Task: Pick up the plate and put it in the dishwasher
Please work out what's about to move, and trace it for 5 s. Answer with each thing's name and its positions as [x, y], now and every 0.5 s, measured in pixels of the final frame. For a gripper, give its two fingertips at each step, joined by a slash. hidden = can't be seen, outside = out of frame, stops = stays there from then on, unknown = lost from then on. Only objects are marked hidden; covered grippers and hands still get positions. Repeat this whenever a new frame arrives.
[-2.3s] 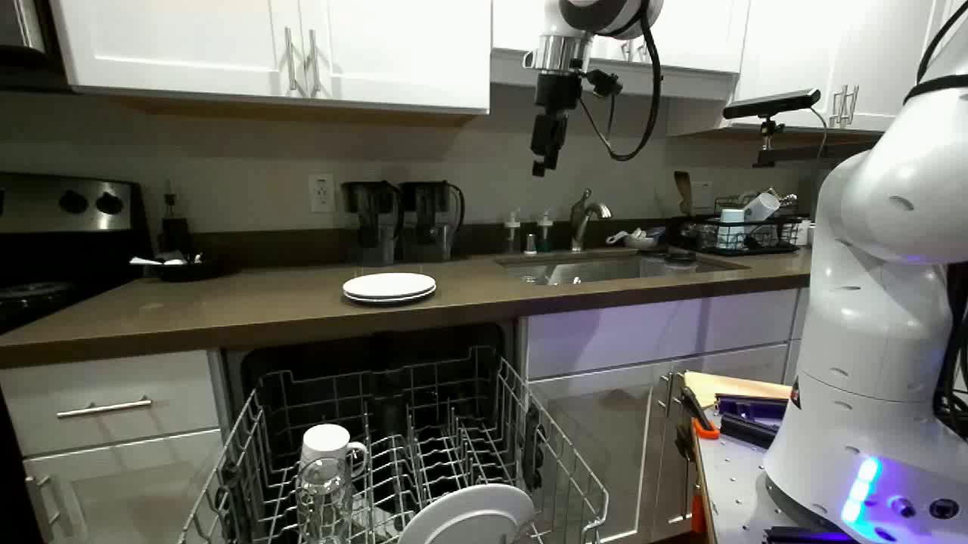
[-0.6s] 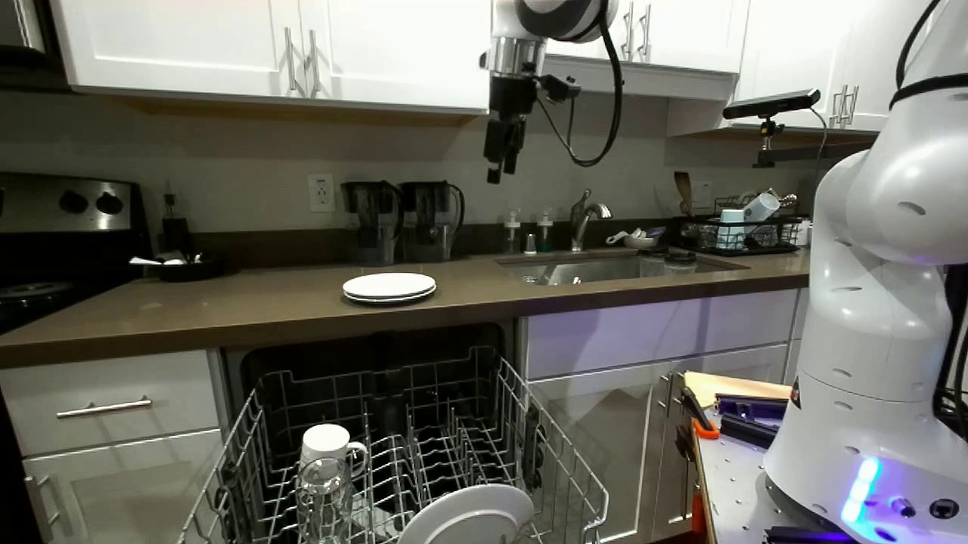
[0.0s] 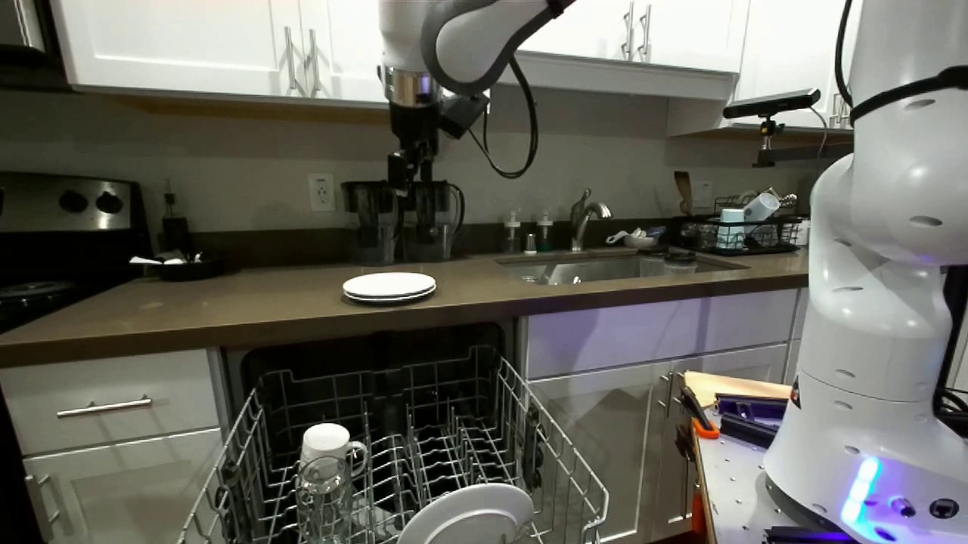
gripper: [426, 182]/[406, 205] [416, 204]/[397, 233] [407, 231]/[390, 265] [395, 242]/[382, 280] [389, 244]/[377, 282] [382, 257]/[369, 296] [376, 255]/[364, 292] [380, 255]/[370, 290] [379, 253]/[368, 291] [379, 254]/[368, 293] [380, 263]/[370, 298]

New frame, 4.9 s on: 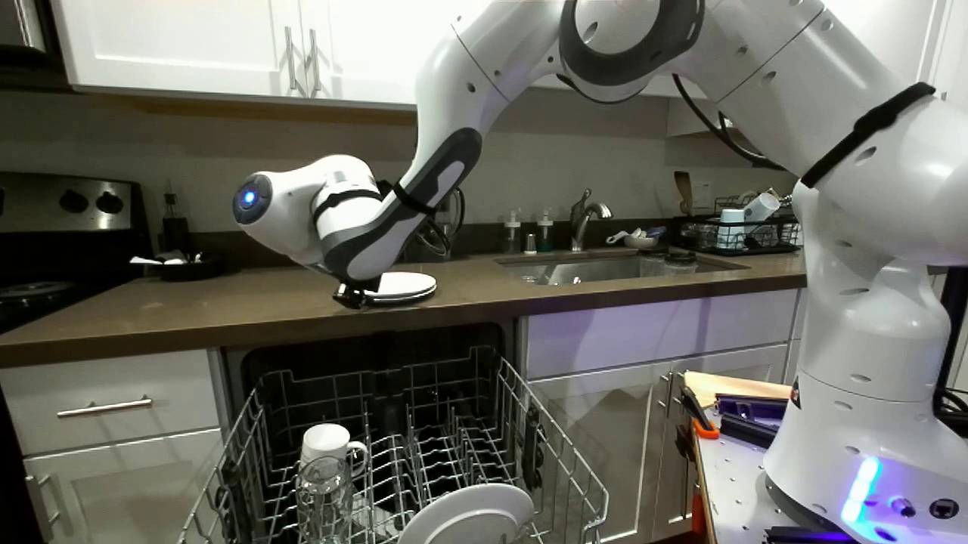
gripper: [380, 260]/[369, 297] [381, 276]/[373, 298] [383, 281]/[376, 300] [381, 283]/[374, 300] [378, 281]/[372, 296] [376, 277]/[369, 294] [375, 278]/[370, 293] [376, 279]/[369, 297] [373, 291]/[371, 298] [372, 294]/[371, 297] [365, 290]/[364, 292]

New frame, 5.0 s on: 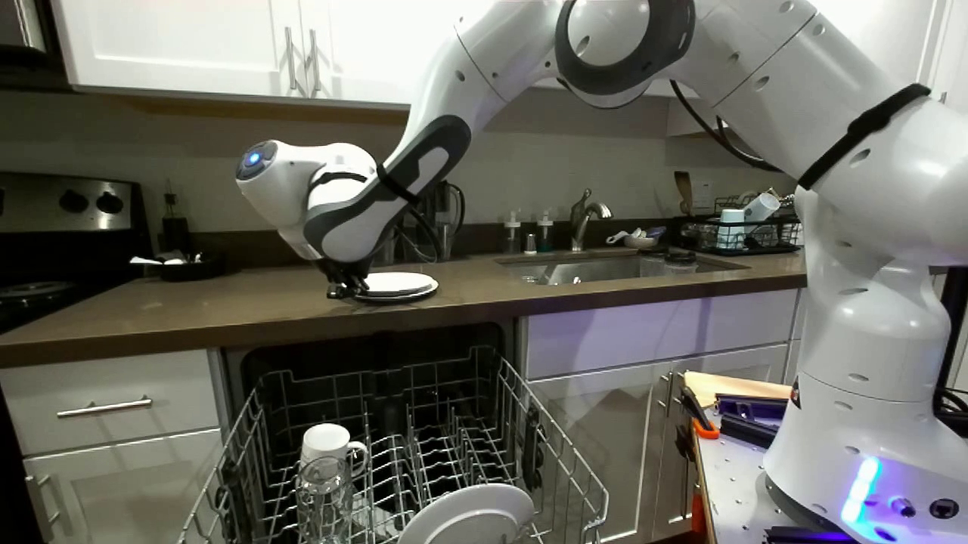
gripper: [365, 290]/[364, 292] [357, 290]/[356, 292] [356, 290]/[355, 293] [355, 291]/[354, 294] [353, 288]/[347, 305] [351, 281]/[347, 297] [360, 279]/[356, 297] [364, 288]/[364, 291] stops

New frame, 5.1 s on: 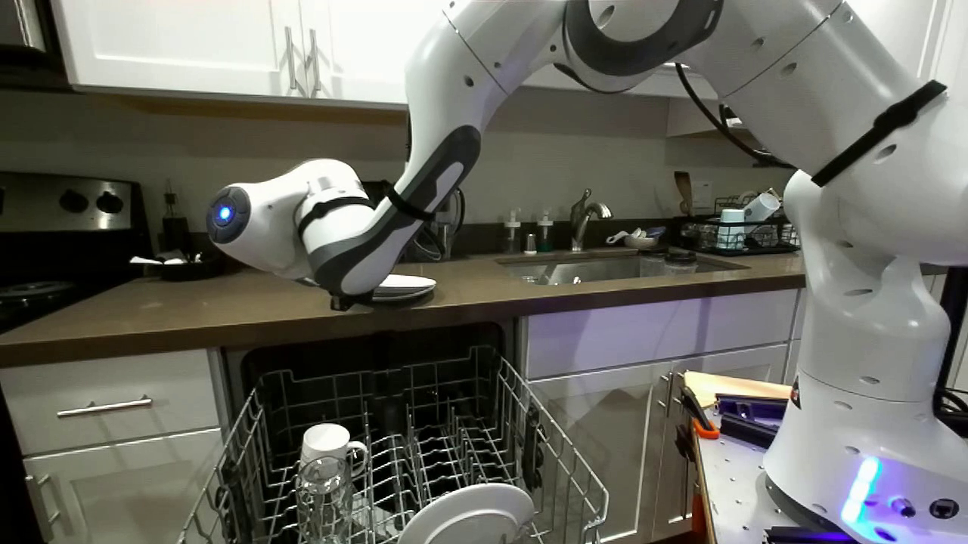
white plate: [389, 286] [388, 286] [387, 287] [387, 287] [387, 287] [387, 287] [385, 286] [384, 284] [394, 273] [411, 267] [434, 265]
gripper: [368, 285]/[368, 288] [367, 288]/[366, 291] [367, 289]/[366, 292] [368, 287]/[367, 294] [370, 283]/[367, 296] [369, 286]/[366, 299] [366, 287]/[366, 290] [364, 286]/[363, 289] [369, 276]/[369, 279] [383, 271]/[383, 274] [408, 271]/[407, 275]

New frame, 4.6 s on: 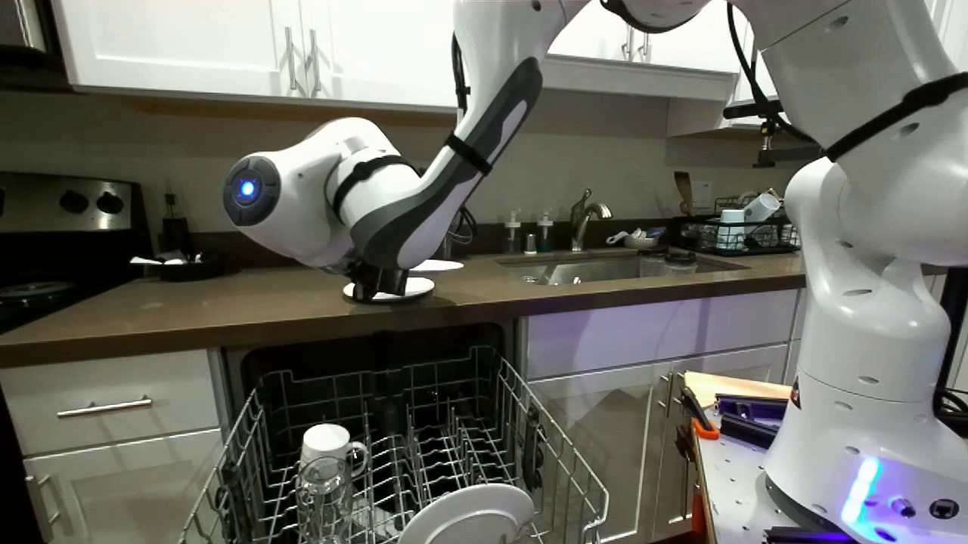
white plate: [414, 266] [439, 265] [460, 264] [461, 285] [455, 314] [463, 340] [469, 363] [468, 379] [472, 408] [472, 421] [469, 423]
gripper: [388, 271]/[388, 274] [412, 270]/[412, 274] [436, 270]/[435, 274] [440, 284]/[439, 288] [438, 311]/[438, 315] [447, 344]/[447, 347] [453, 353]/[453, 356] [450, 363]/[450, 365] [454, 394]/[454, 396] [448, 404]/[448, 406] [440, 405]/[440, 407]

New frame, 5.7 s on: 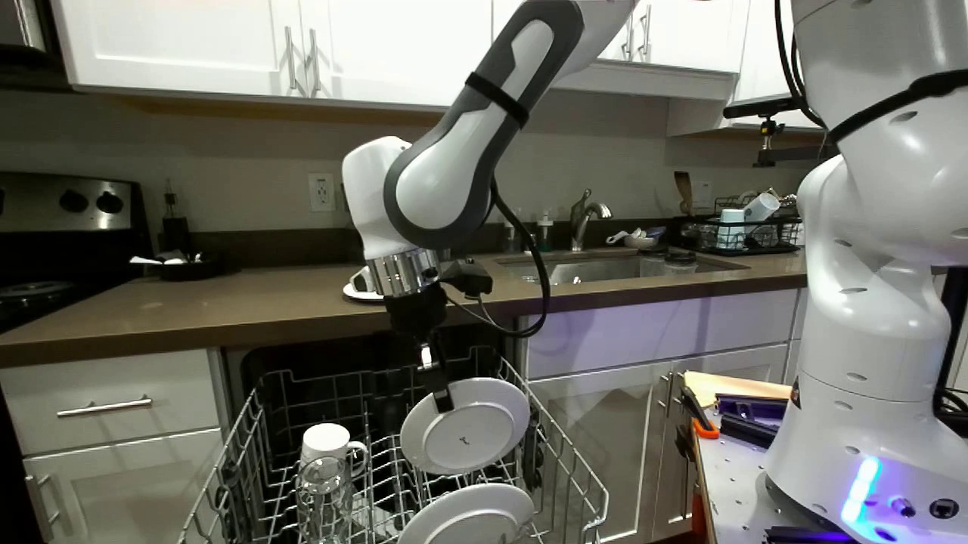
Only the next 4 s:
white plate: [466, 426] [465, 426] [470, 433] [472, 444] [472, 461] [471, 477] [459, 489] [463, 498] [462, 514]
gripper: [446, 407]/[447, 409] [446, 404]/[446, 407] [451, 414]/[451, 416] [455, 426]/[455, 428] [461, 442]/[461, 444] [452, 458]/[452, 460] [441, 469]/[441, 472] [445, 479]/[446, 482] [447, 487]/[448, 492]

